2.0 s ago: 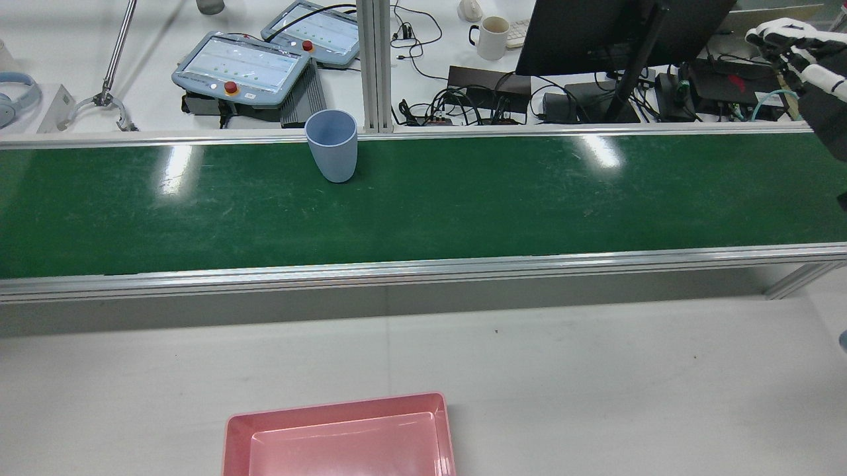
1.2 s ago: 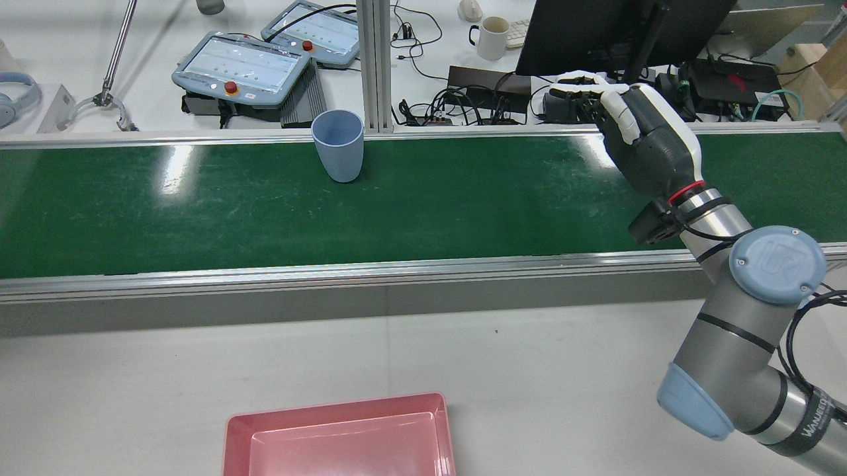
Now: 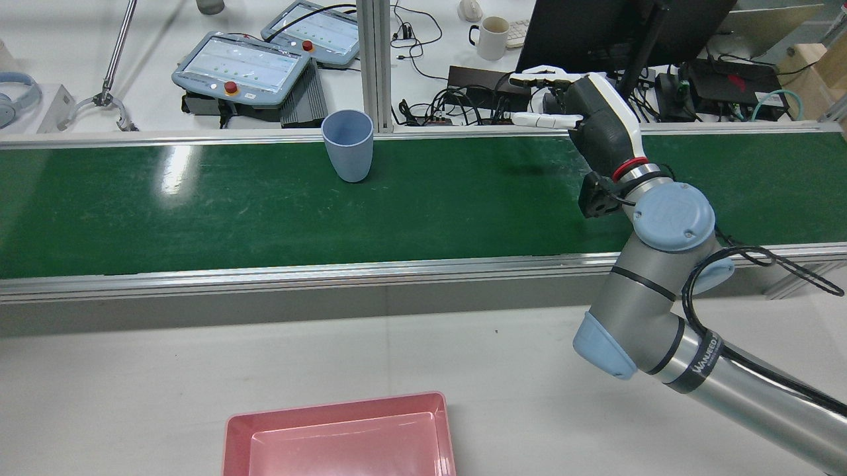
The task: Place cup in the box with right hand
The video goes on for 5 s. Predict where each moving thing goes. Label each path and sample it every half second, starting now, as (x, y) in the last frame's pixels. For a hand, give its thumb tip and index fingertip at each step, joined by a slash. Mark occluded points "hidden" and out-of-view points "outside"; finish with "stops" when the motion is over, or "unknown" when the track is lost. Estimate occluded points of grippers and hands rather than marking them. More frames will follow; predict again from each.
light blue plastic cup: (348, 144) (352, 144) (356, 144) (360, 144) (363, 144) (367, 143) (371, 143) (375, 143) (379, 143) (383, 143) (387, 143)
white and black robot hand: (512, 118)/(511, 81) (488, 108)/(482, 68) (465, 129)/(461, 83) (450, 138)/(445, 90) (444, 147)/(438, 94) (451, 141)/(445, 89) (453, 144)/(447, 91) (453, 149)/(448, 94) stops

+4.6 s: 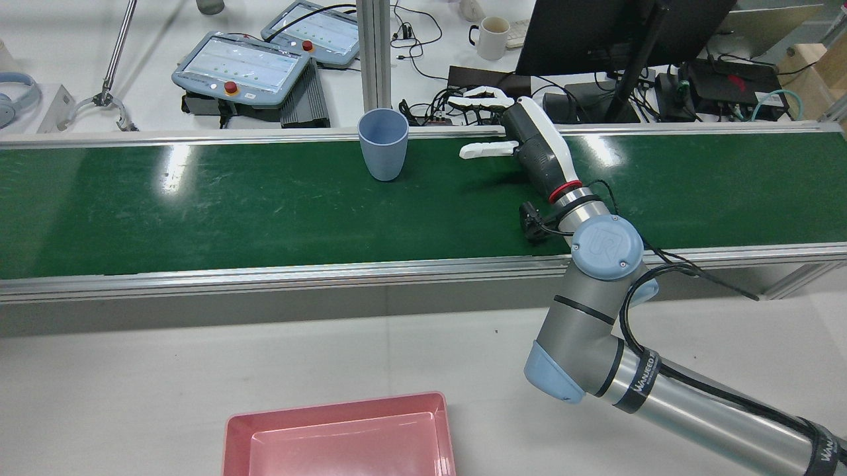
light blue plastic cup: (384, 143) (388, 143) (391, 143) (395, 143) (399, 143) (402, 143) (406, 143) (410, 143) (414, 142) (418, 142) (422, 141)

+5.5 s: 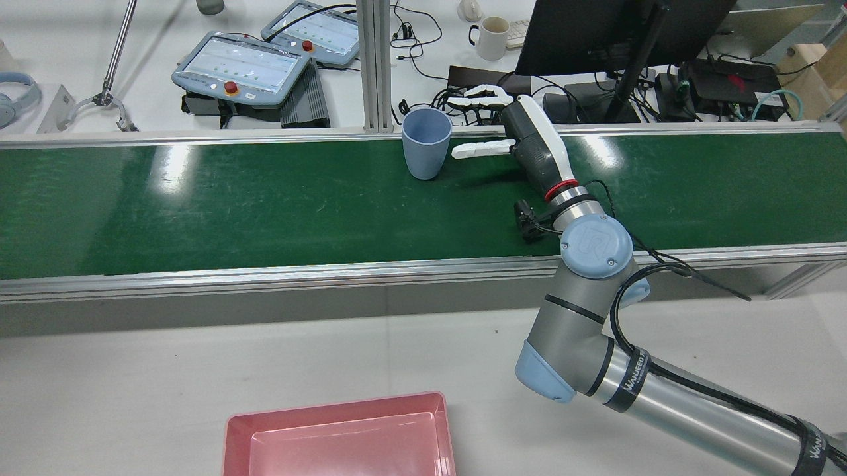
light blue plastic cup: (426, 141) (430, 141) (434, 141) (438, 141) (441, 141) (445, 141) (448, 141) (452, 141) (456, 141) stops

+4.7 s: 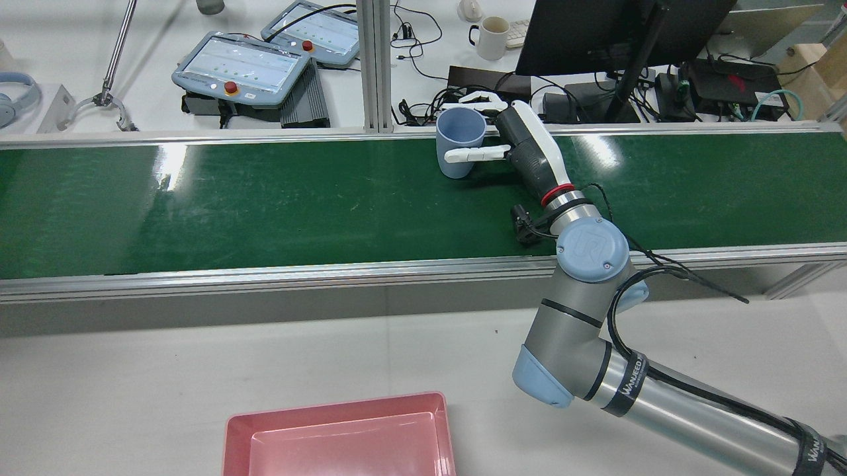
light blue plastic cup: (459, 141) (462, 140) (471, 138) (475, 129) (449, 151) (397, 247) (380, 349) (365, 423) (360, 431) (336, 407) hidden
white and black robot hand: (446, 156)/(443, 106) (444, 156)/(447, 109) (452, 172)/(451, 111) (454, 166)/(452, 101) (425, 193)/(420, 120) (382, 296)/(356, 223) (372, 397)/(337, 331) (368, 467)/(322, 408) (377, 475)/(324, 418) (329, 431)/(293, 389) (347, 436)/(301, 376)

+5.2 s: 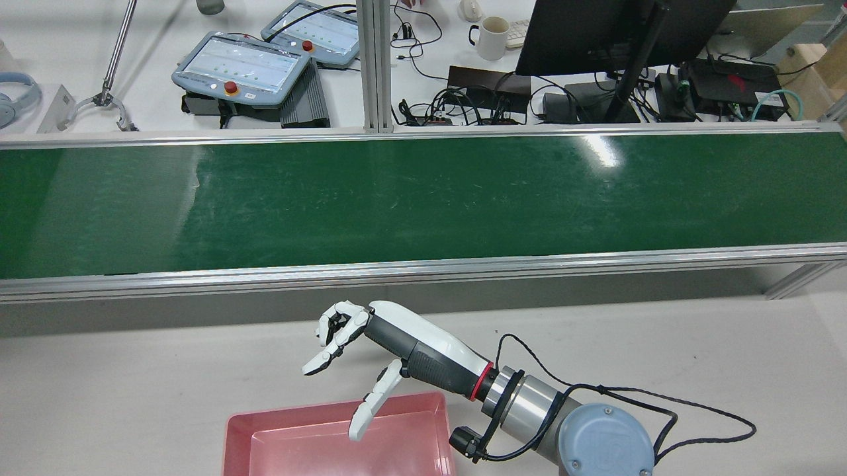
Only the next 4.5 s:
white and black robot hand: (353, 438)/(304, 372) (398, 310)/(370, 282) (497, 205)/(468, 170) (620, 137)/(591, 109) (745, 74)/(716, 56) (831, 51)/(809, 34) outside outside outside outside
human hand: (420, 4)/(409, 8) (409, 23)/(399, 28) (402, 17)/(395, 22) (407, 21)/(398, 27) (414, 28)/(401, 33) (416, 29)/(402, 34) (417, 27)/(404, 34) (418, 6)/(409, 11) (416, 16)/(404, 18) (413, 29)/(398, 28)

